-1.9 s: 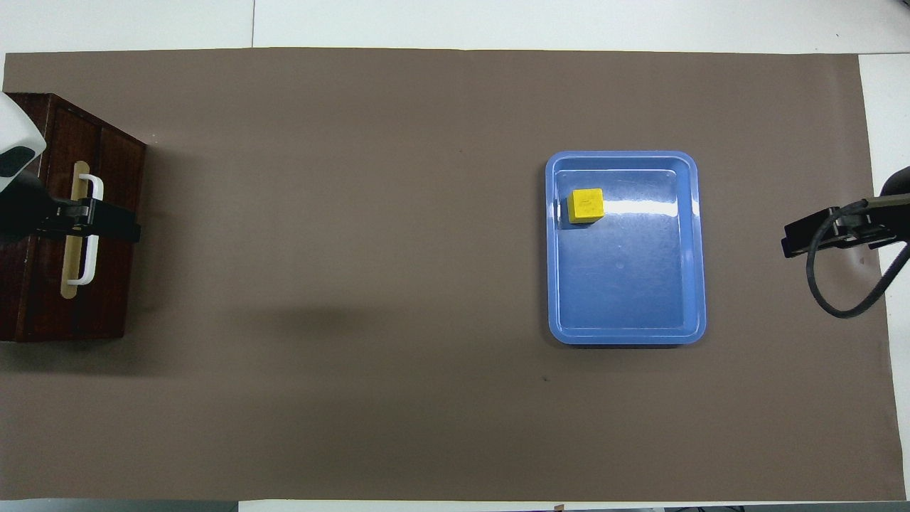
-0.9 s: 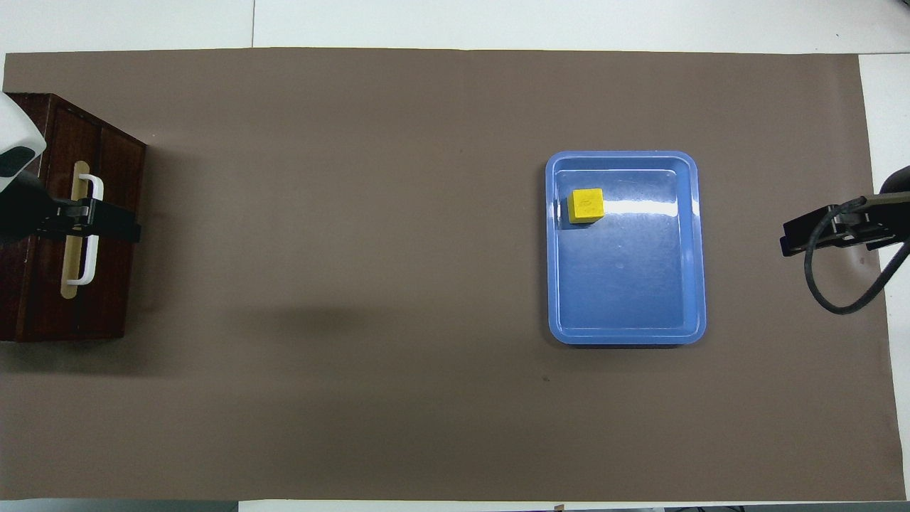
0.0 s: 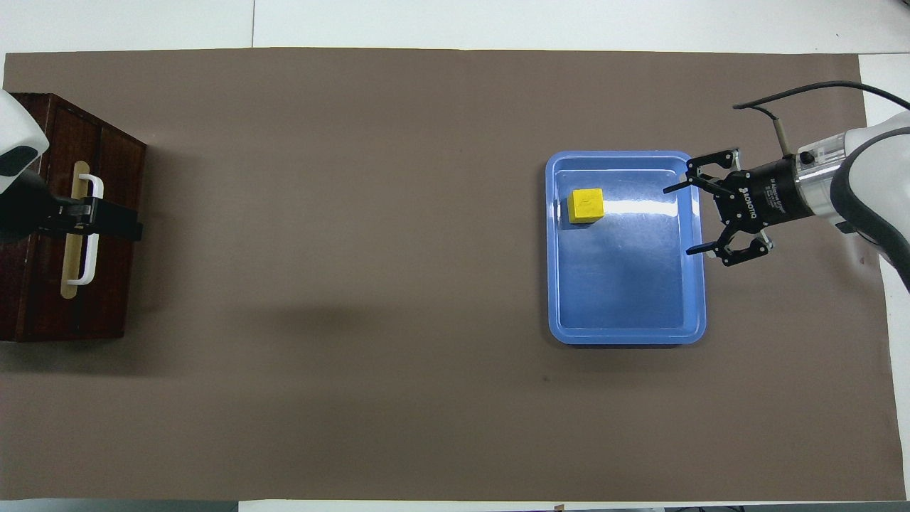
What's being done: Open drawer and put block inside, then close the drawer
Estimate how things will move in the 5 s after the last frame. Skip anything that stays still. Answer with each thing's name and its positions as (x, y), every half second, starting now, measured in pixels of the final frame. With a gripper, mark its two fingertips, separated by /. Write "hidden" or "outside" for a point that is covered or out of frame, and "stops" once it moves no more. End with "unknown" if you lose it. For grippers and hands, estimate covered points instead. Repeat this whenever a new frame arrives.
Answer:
yellow block: (586, 205) (586, 205) (586, 205) (586, 205) (586, 205) (586, 205) (586, 205) (586, 205) (586, 202) (582, 190) (540, 181)
wooden drawer with white handle: (20, 222) (20, 222) (20, 222) (20, 222) (20, 222) (20, 222) (40, 221) (81, 220) (98, 220) stops
robot's left gripper: (132, 230)/(60, 228) (119, 214)/(39, 201) (146, 200)/(77, 186) (150, 207)/(84, 194) (153, 213)/(87, 204) (152, 222)/(86, 213) (176, 221)/(113, 210) (221, 224)/(162, 209) (234, 226)/(176, 209) (225, 209)/(159, 194) (256, 182)/(192, 203)
robot's right gripper: (691, 248)/(668, 193) (647, 243)/(634, 190) (614, 231)/(605, 180) (603, 235)/(593, 186) (607, 228)/(597, 179) (605, 227)/(596, 179) (599, 226)/(590, 178) (598, 226)/(589, 179) (592, 218)/(586, 190) (590, 203)/(583, 173) (564, 197)/(556, 162)

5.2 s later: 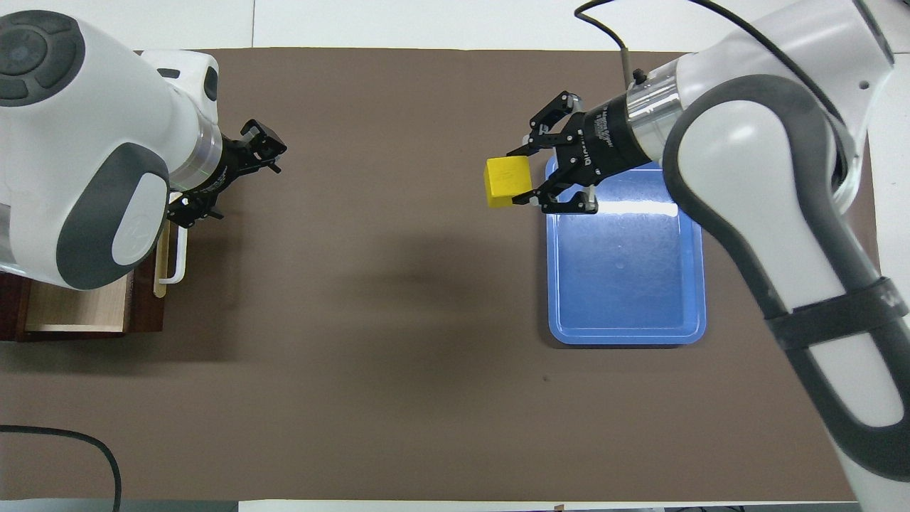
yellow block: (508, 181) (414, 192) (378, 208) (358, 218) (359, 217) (361, 216) (361, 216) (335, 207) (169, 169) (71, 176) (80, 185)
robot's left gripper: (270, 167)/(217, 208) (283, 151)/(265, 216) (298, 164)/(301, 231) (330, 183)/(338, 251) (337, 189)/(345, 250) (341, 201)/(346, 240) (341, 200)/(346, 240) (317, 187)/(320, 227) (157, 149)/(154, 188) (41, 154)/(34, 192) (66, 168)/(59, 202)
robot's right gripper: (518, 198)/(512, 160) (420, 213)/(418, 173) (387, 227)/(386, 187) (365, 241)/(363, 200) (366, 240)/(364, 200) (367, 238)/(366, 198) (372, 241)/(373, 186) (430, 203)/(438, 135) (588, 177)/(576, 108) (658, 205)/(616, 153) (756, 211)/(692, 189)

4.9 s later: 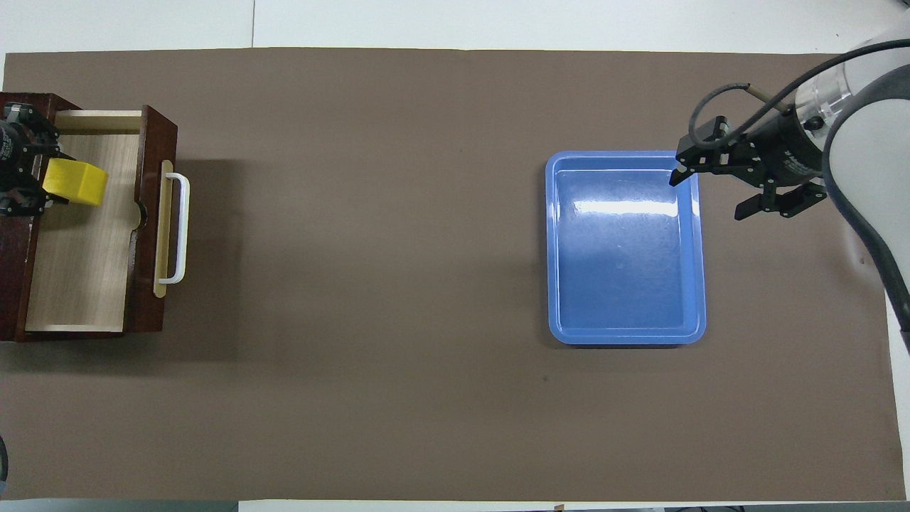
yellow block: (75, 182) (96, 194) (106, 205) (113, 214) (114, 218) (117, 223) stops
robot's left gripper: (62, 162)/(55, 197) (85, 176)/(77, 210) (99, 188)/(91, 221) (107, 198)/(99, 230) (108, 202)/(101, 235) (112, 209)/(105, 241) (102, 194)/(90, 251) (57, 169)/(39, 236) (117, 170)/(84, 233) (172, 188)/(159, 250) (163, 178)/(154, 236)
robot's right gripper: (735, 211)/(675, 180) (841, 213)/(768, 212) (885, 251)/(803, 254) (866, 244)/(787, 247) (872, 242)/(794, 244) (882, 244)/(804, 244) stops

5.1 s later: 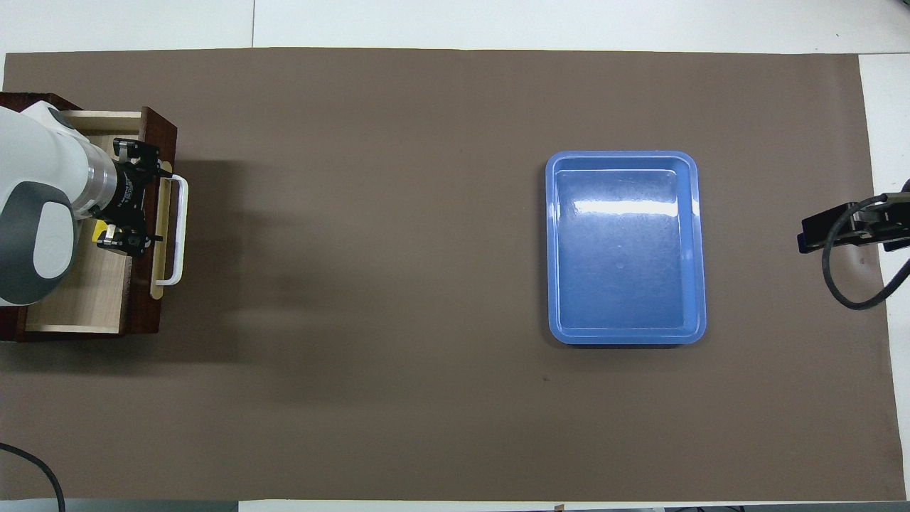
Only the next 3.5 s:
wooden drawer with white handle: (97, 222) (43, 221) (20, 222) stops
robot's left gripper: (160, 176)/(152, 233) (103, 172)/(93, 230) (73, 173)/(62, 231) (73, 168)/(59, 227) (90, 152)/(47, 205) (112, 189)/(45, 209) (154, 197)/(86, 211) (140, 217)/(68, 219)

